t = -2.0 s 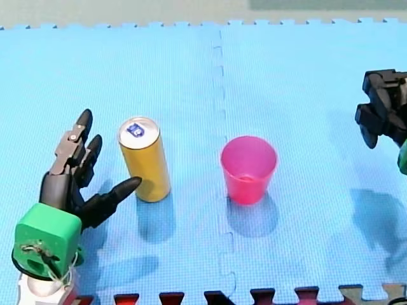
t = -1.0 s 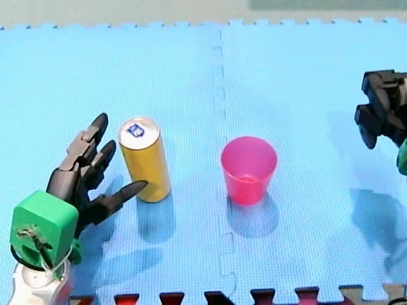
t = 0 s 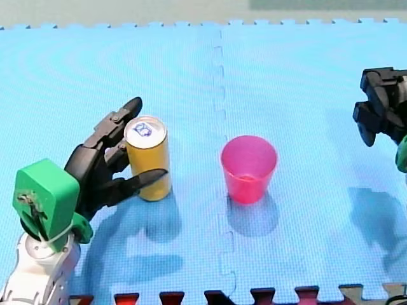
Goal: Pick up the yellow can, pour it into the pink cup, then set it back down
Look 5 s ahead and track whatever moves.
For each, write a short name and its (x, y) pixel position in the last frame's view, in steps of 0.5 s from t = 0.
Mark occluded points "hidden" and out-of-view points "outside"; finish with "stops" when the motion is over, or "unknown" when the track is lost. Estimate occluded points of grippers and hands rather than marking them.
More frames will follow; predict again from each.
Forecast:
yellow can: (149, 159) (152, 160) (155, 161) (155, 148) (156, 135) (156, 112) (152, 86) (163, 75) (182, 77) (216, 91) (215, 95)
robot's left hand: (158, 144) (165, 148) (167, 154) (166, 154) (164, 141) (169, 109) (163, 80) (178, 73) (198, 76) (233, 91) (230, 104)
robot's right hand: (369, 120) (370, 119) (371, 120) (371, 120) (369, 121) (365, 121) (364, 121) (362, 122) (359, 124) (355, 127) (354, 128)

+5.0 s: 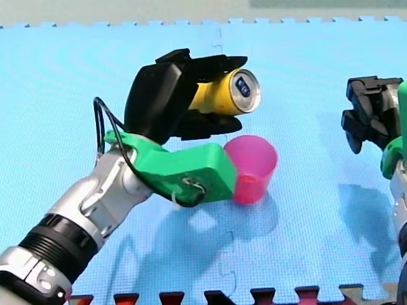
yellow can: (216, 95) (204, 99) (196, 98) (191, 95) (191, 95) (192, 95) (190, 92) (172, 87) (147, 105) (135, 121) (129, 134)
robot's left hand: (231, 103) (220, 107) (212, 106) (207, 104) (206, 105) (208, 105) (208, 101) (187, 86) (163, 98) (140, 110) (137, 124)
robot's right hand: (354, 128) (355, 128) (355, 128) (355, 127) (355, 127) (356, 127) (357, 129) (361, 128) (363, 128) (364, 126) (365, 125)

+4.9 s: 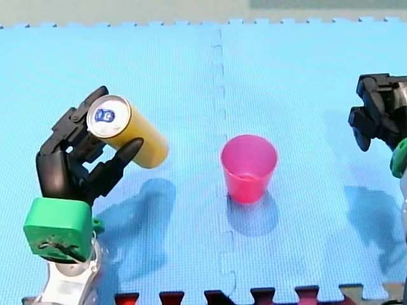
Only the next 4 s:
yellow can: (128, 132) (133, 144) (140, 157) (141, 158) (143, 158) (146, 153) stops
robot's left hand: (139, 123) (142, 134) (151, 147) (154, 152) (155, 153) (149, 161) (132, 151) (130, 148) (115, 161)

